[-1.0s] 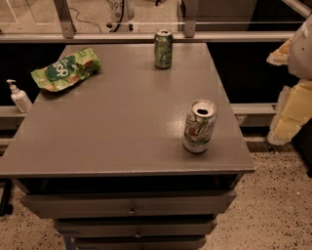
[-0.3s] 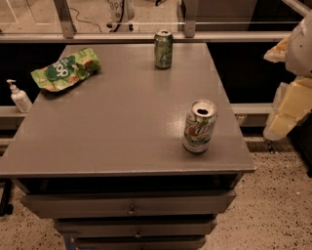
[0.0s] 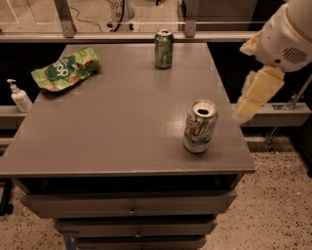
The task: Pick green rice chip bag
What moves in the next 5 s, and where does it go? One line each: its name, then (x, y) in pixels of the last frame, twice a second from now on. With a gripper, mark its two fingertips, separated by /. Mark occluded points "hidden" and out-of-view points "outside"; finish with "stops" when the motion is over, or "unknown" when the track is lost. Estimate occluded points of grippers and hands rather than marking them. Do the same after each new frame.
robot gripper: (239, 119)/(242, 50) (184, 94)/(196, 34) (131, 67)/(150, 18) (125, 68)/(143, 18) (106, 72)/(120, 20) (84, 81)/(95, 30) (70, 88)/(80, 41) (67, 90)/(78, 47) (71, 89)/(79, 50) (72, 85)/(78, 55) (72, 80)/(76, 59)

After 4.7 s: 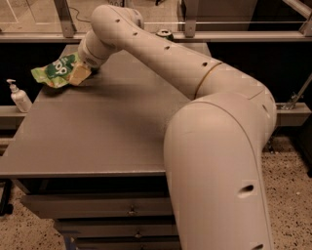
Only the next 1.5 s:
green rice chip bag: (67, 68) (66, 67) (64, 65) (61, 62)
robot gripper: (73, 83)/(77, 57) (72, 79)/(76, 60) (69, 73)/(72, 57) (67, 68)/(70, 53)

